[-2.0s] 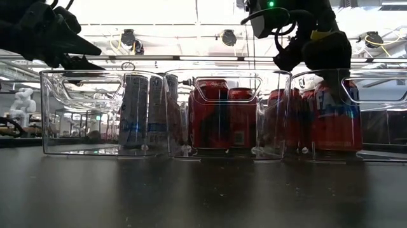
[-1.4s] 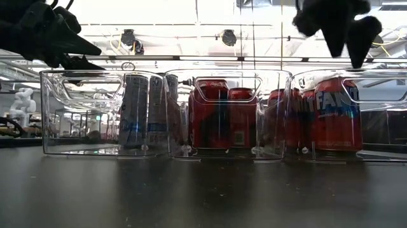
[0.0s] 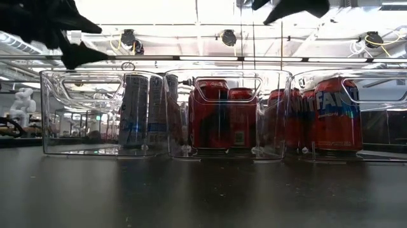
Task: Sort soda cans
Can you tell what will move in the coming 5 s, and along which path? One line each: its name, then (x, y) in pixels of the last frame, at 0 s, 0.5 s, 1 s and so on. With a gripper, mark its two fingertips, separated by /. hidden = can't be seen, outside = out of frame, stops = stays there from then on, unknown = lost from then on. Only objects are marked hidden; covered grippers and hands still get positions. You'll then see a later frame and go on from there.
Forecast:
robot's left gripper: (110, 58)/(102, 32) (92, 48)/(88, 26) (96, 21)/outside outside outside outside outside outside outside outside outside
robot's right gripper: (255, 10)/(265, 24) (269, 18)/(269, 18) (296, 17)/(296, 17) (321, 22)/(321, 22) (323, 21)/(323, 21) (335, 13)/(335, 13) (341, 5)/(341, 5) (341, 3)/(341, 3) outside/(346, 0) stops

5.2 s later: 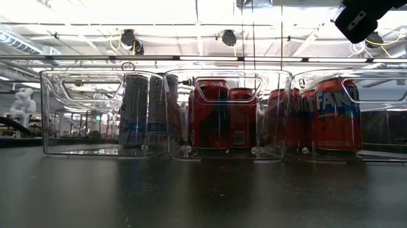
white Celsius can: hidden hidden hidden (58, 33) (98, 55) (138, 84) (149, 108) (155, 106) (156, 106) (153, 108) (153, 108)
robot's left gripper: outside outside outside (52, 16)/outside (101, 35)/(103, 21) (140, 66)/(141, 55) (153, 86)/(157, 78) (156, 82)/(163, 73) (158, 82)/(165, 72) (160, 81)/(168, 70) (154, 76)/(165, 63)
robot's right gripper: outside outside (336, 4)/(335, 5) (326, 10)/(326, 10) (320, 13)/(320, 13) (318, 16)/(318, 17) (318, 20)/(318, 20) (319, 21)/(319, 21) (322, 19)/(322, 19) (326, 17)/(326, 17) (326, 17)/(326, 17)

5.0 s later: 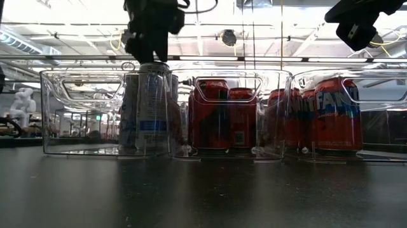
robot's left gripper: (154, 76)/(165, 63) (126, 38)/(141, 19) (56, 11)/outside outside outside outside outside outside outside outside outside
robot's right gripper: (326, 17)/(326, 17) (326, 17)/(326, 17) (327, 19)/(327, 20) (329, 21)/(329, 22) (337, 26)/(337, 26) (337, 25)/(337, 25) (335, 19)/(335, 19) (333, 13)/(333, 13) stops

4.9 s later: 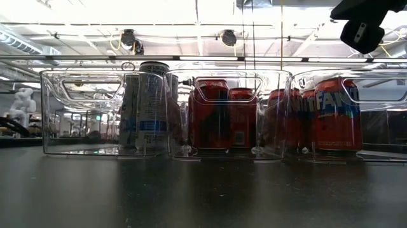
red Fanta can: hidden (74, 84) (160, 53) (238, 51) (270, 75) (277, 76) (284, 78) (287, 86) (289, 94) (302, 95) (303, 95)
robot's left gripper: outside (84, 71)/(103, 42) (152, 44)/(177, 9) (219, 38)/outside (247, 57)/(291, 22) (243, 67)/(288, 35) (257, 61)/(306, 25) (255, 76)/(307, 43) (255, 79)/(311, 44) (270, 74)/(335, 29) (262, 41)/outside
robot's right gripper: (333, 14)/(333, 14) (333, 14)/(333, 14) (335, 21)/(335, 21) (337, 26)/(337, 26) (339, 26)/(339, 26) (340, 26)/(340, 26) (343, 24)/(343, 24) (345, 24)/(345, 24) (349, 22)/(349, 22) stops

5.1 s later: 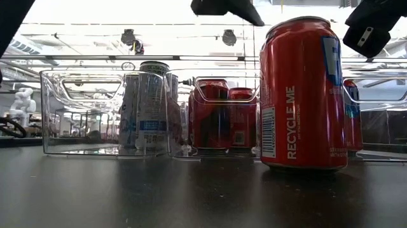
robot's left gripper: (260, 26)/outside (198, 1)/outside outside outside outside outside stops
robot's right gripper: (349, 20)/(349, 21) outside outside outside outside outside outside outside/(270, 3) outside outside/(320, 32) (263, 36)/(322, 64)

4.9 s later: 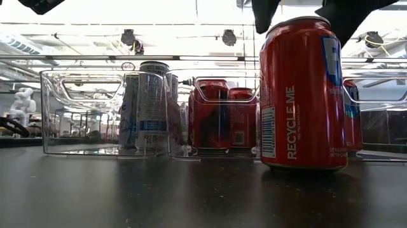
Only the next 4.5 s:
red Fanta can: (303, 95) (301, 94) (286, 72) (251, 2) (243, 7) (259, 10) (293, 21) (296, 48) (300, 76) (304, 97)
robot's left gripper: outside outside outside outside outside (48, 5)/outside (54, 7)/outside (66, 10)/outside stops
robot's right gripper: (265, 29)/(323, 59) (268, 64)/(323, 84) (261, 31)/(305, 54) outside outside outside/(251, 7) outside/(311, 10) (313, 23)/(305, 39) (303, 57)/(297, 69) (303, 83)/(301, 91)

